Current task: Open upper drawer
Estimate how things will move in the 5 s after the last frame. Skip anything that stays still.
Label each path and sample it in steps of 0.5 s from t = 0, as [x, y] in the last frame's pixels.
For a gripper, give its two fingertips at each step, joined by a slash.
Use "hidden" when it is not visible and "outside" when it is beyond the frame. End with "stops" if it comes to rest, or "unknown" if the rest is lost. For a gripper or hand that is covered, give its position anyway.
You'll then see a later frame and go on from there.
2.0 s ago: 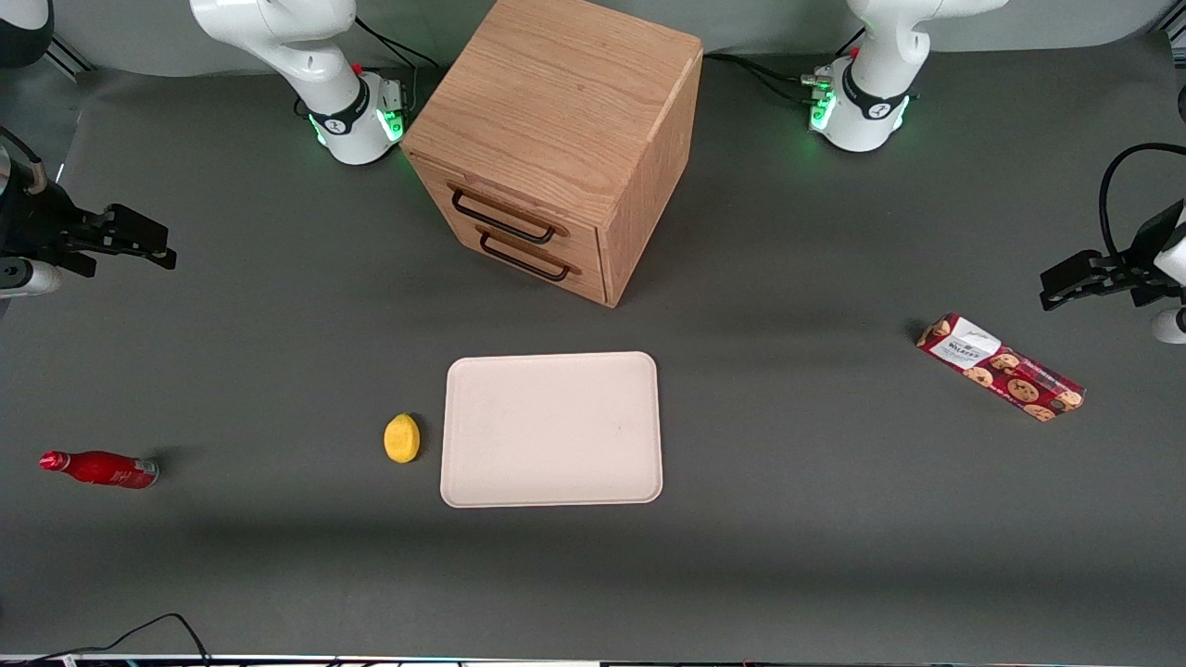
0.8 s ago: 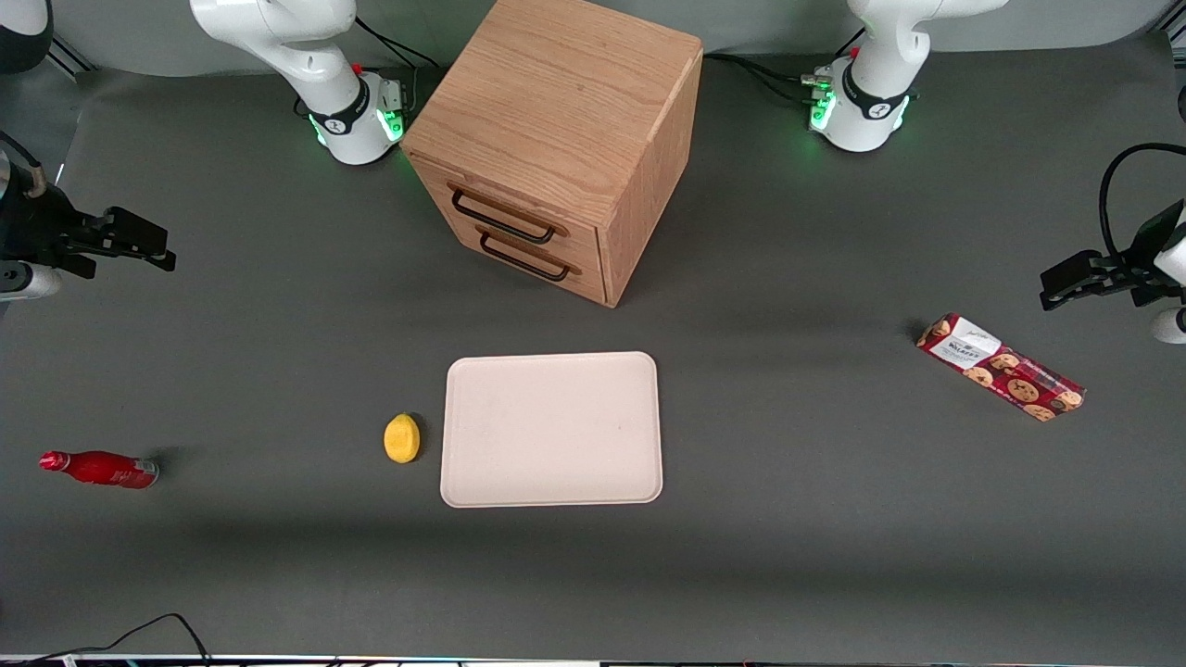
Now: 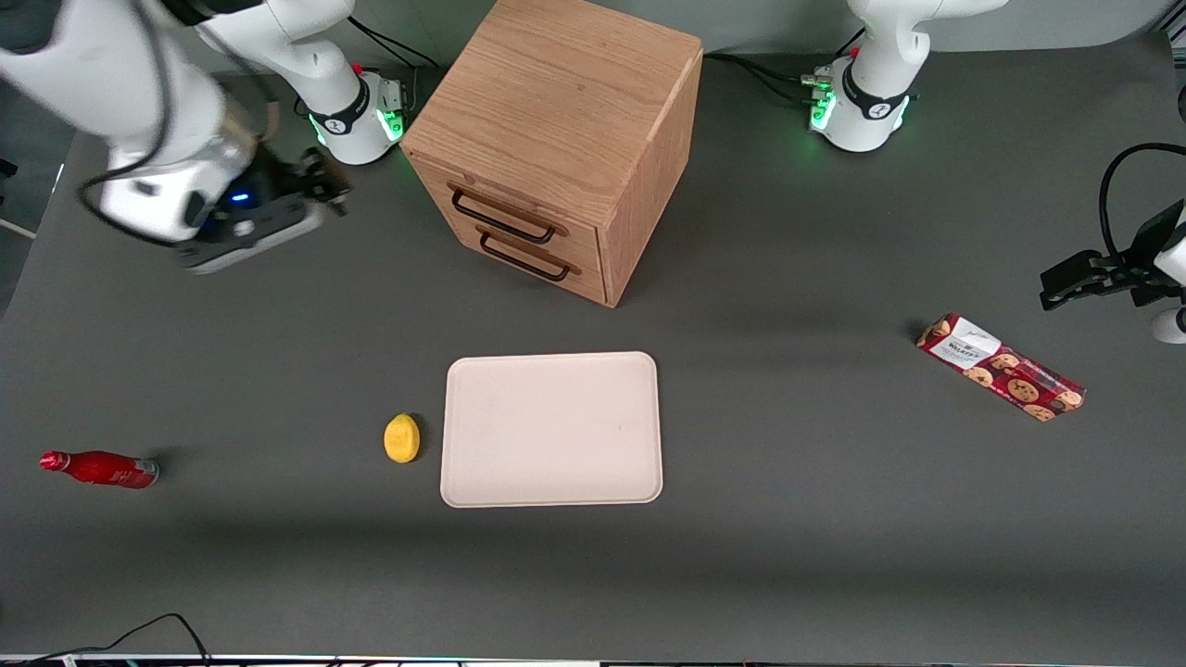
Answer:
upper wooden drawer: [545, 143] [545, 143] [545, 143] [545, 143] [545, 143] [545, 143] [545, 143] [542, 147] [537, 156] [531, 167] [523, 182]
gripper: [270, 240]/[339, 210] [402, 220]/[457, 179] [430, 230]/[480, 190] [445, 248]/[490, 211] [455, 256]/[497, 218] [469, 250]/[507, 211] [470, 255]/[508, 217] [471, 258]/[507, 219] [468, 269]/[505, 231] [465, 289]/[498, 248] [459, 306]/[490, 263]

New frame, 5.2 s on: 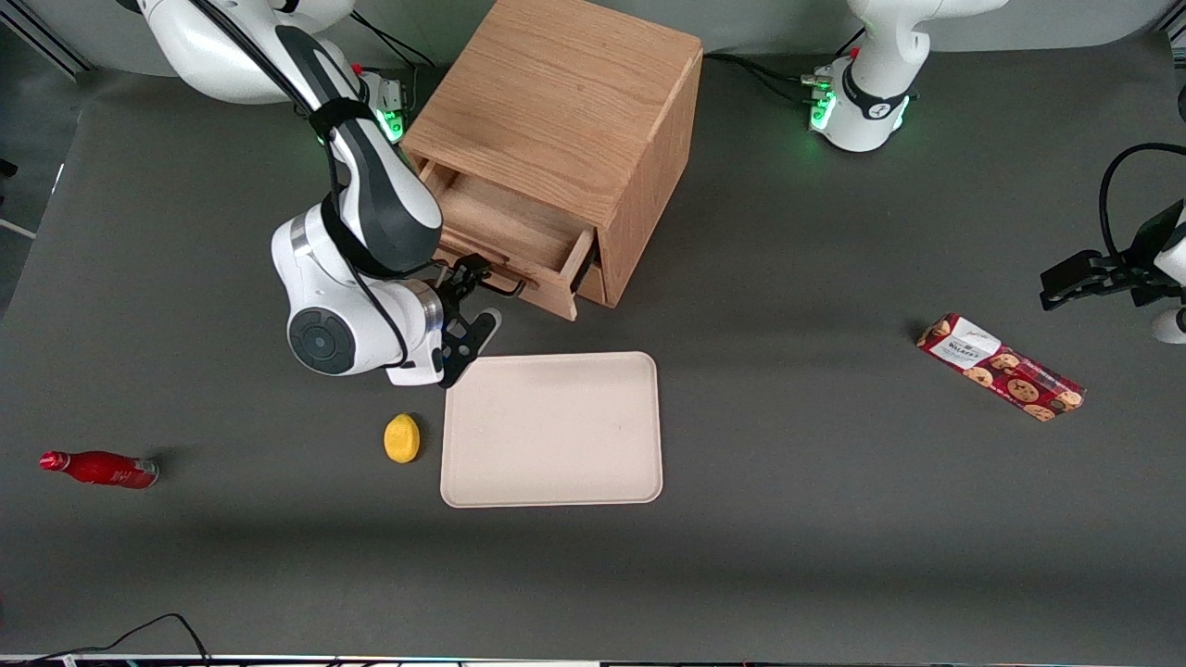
upper wooden drawer: [519, 189] [509, 206] [499, 224] [491, 238] [483, 252] [474, 266] [470, 273] stops
gripper: [455, 316]/[485, 273] [443, 336]/[473, 292] [432, 355]/[461, 310] [420, 371]/[450, 327] [413, 382]/[442, 339] [398, 394]/[429, 353] [391, 399]/[421, 359] [387, 401]/[417, 361] [381, 403]/[413, 358] [327, 397]/[371, 342] [231, 365]/[294, 321]

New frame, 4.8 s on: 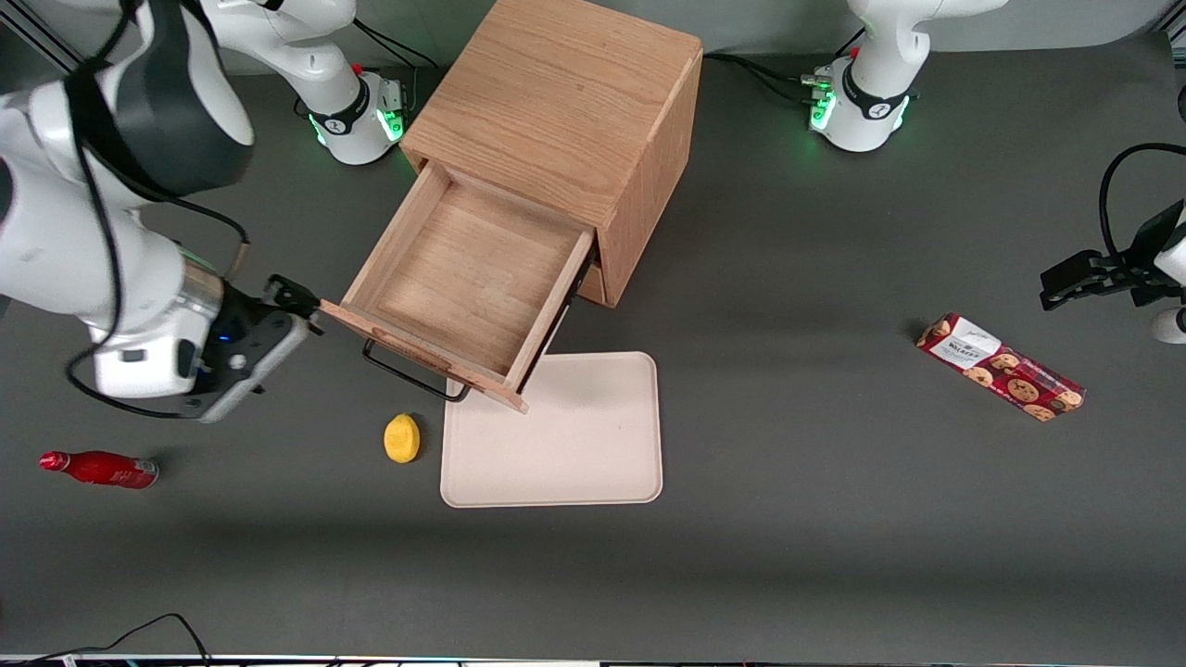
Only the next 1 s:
gripper: [263, 386]/[318, 333] [190, 336]/[261, 307] [141, 291]/[214, 273]

